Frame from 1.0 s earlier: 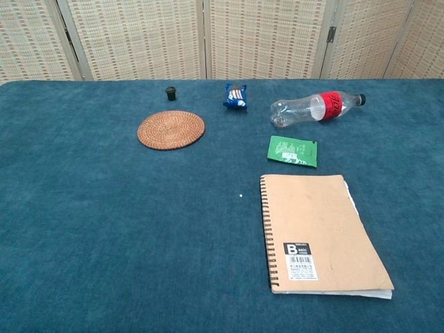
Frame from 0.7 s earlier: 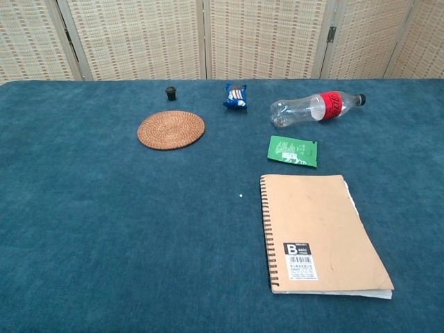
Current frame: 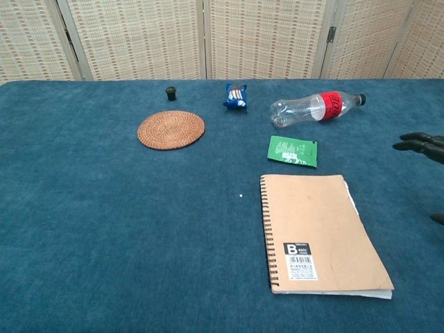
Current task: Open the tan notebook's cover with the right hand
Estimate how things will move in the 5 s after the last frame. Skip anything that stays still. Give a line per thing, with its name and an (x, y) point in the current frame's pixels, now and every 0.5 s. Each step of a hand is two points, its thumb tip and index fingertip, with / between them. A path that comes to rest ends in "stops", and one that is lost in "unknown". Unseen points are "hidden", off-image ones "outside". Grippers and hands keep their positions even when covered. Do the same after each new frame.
tan spiral notebook: (320, 235) (320, 235) (320, 235) (320, 235) (320, 235) (320, 234) (308, 230) (300, 225) (279, 225) (254, 230) (255, 233)
black and silver robot hand: (432, 216)/(393, 146) (384, 216)/(352, 148) (369, 219)/(339, 151) (360, 219)/(332, 151) (361, 220)/(333, 151) (358, 220)/(330, 152) (340, 213)/(309, 142) (307, 186)/(270, 113) (242, 177)/(210, 106) (205, 179)/(178, 115) (262, 156)/(233, 88)

